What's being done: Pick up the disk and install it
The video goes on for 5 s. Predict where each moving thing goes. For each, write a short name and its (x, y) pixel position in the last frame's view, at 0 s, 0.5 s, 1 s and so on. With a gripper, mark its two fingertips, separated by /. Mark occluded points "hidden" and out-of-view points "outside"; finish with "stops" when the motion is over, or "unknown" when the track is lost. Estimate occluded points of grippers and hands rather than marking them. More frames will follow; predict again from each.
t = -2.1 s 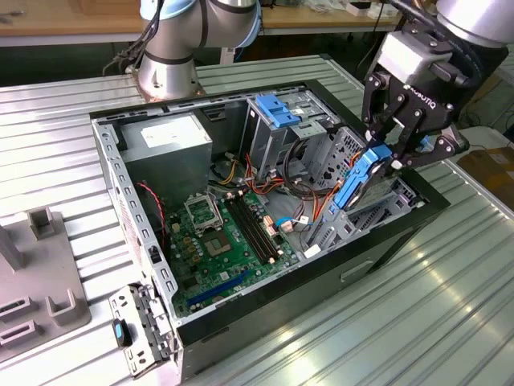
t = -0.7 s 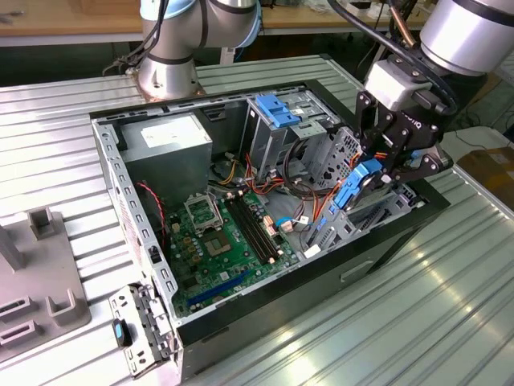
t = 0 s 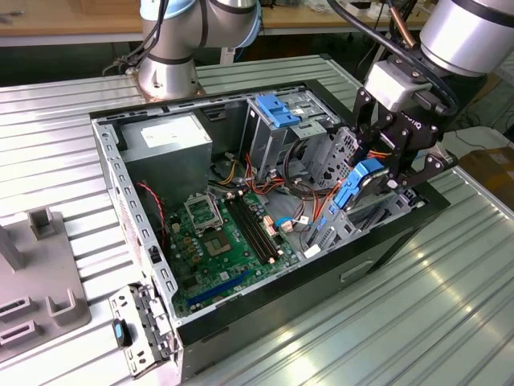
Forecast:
hard disk in blue caddy: (371, 195) (371, 195) (370, 195) (370, 194) (372, 192) (385, 173) (399, 152) (411, 135) (414, 136) (418, 137) (421, 138)
gripper: (359, 164)/(382, 189) (360, 165)/(381, 188) (364, 170)/(376, 184) (364, 170)/(376, 184) (365, 168)/(378, 182) (379, 146)/(393, 161) (393, 125)/(409, 139) (409, 101)/(426, 116) (427, 75)/(446, 90) (429, 82)/(449, 98) (421, 100)/(439, 116)

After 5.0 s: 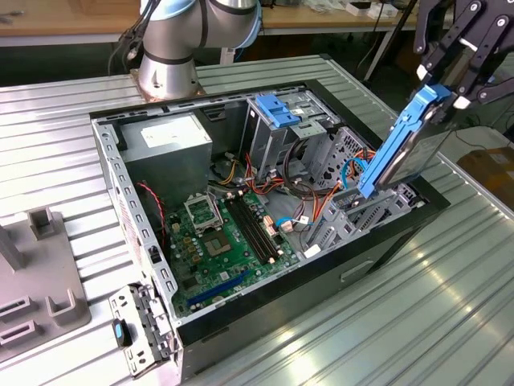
hard disk in blue caddy: (421, 138) (415, 145) (408, 151) (401, 153) (394, 154) (389, 155) (384, 165) (379, 174) (374, 182) (362, 202) (354, 215)
gripper: (421, 100)/(439, 116) (415, 108)/(433, 124) (409, 117)/(427, 132) (402, 121)/(419, 137) (391, 120)/(407, 135) (386, 124)/(401, 139) (379, 135)/(394, 149) (373, 144)/(387, 158) (367, 154)/(381, 168) (363, 161)/(376, 175) (360, 157)/(380, 178)

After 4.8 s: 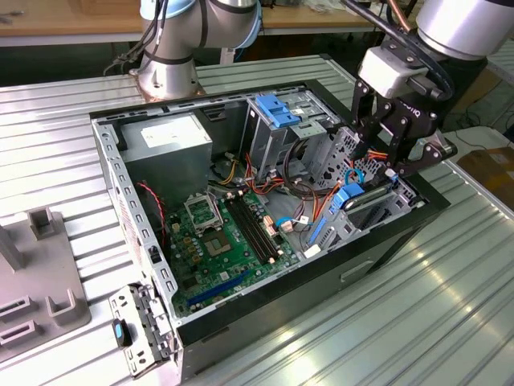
hard disk in blue caddy: (354, 215) (354, 215) (354, 215) (354, 215) (354, 215) (354, 215) (354, 215) (354, 215) (354, 215) (357, 211) (365, 199)
gripper: (362, 159)/(377, 176) (360, 157)/(380, 178) (359, 159)/(378, 180) (353, 170)/(371, 191) (348, 178)/(366, 198) (345, 183)/(362, 203) (345, 183)/(362, 203) (344, 186)/(361, 206) (345, 188)/(359, 205) (346, 190)/(357, 203) (349, 185)/(361, 198)

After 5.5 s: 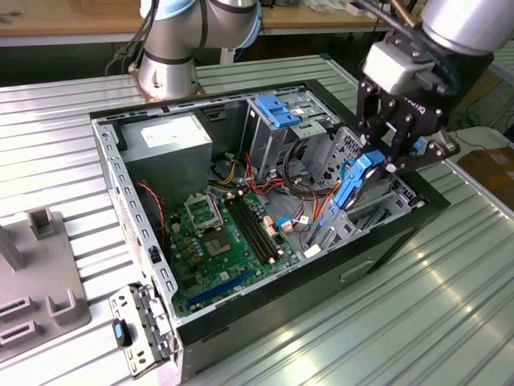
hard disk in blue caddy: (373, 187) (386, 166) (399, 145) (400, 145) (397, 150) (395, 155) (392, 160) (390, 160) (386, 155) (378, 146) (371, 139)
gripper: (365, 160)/(378, 174) (382, 133)/(397, 147) (395, 115)/(410, 129) (408, 96)/(425, 111) (406, 100)/(423, 116) (400, 111)/(417, 127) (391, 125)/(408, 141) (388, 127)/(405, 143) (383, 123)/(399, 139) (376, 116)/(392, 132) (368, 108)/(383, 124)

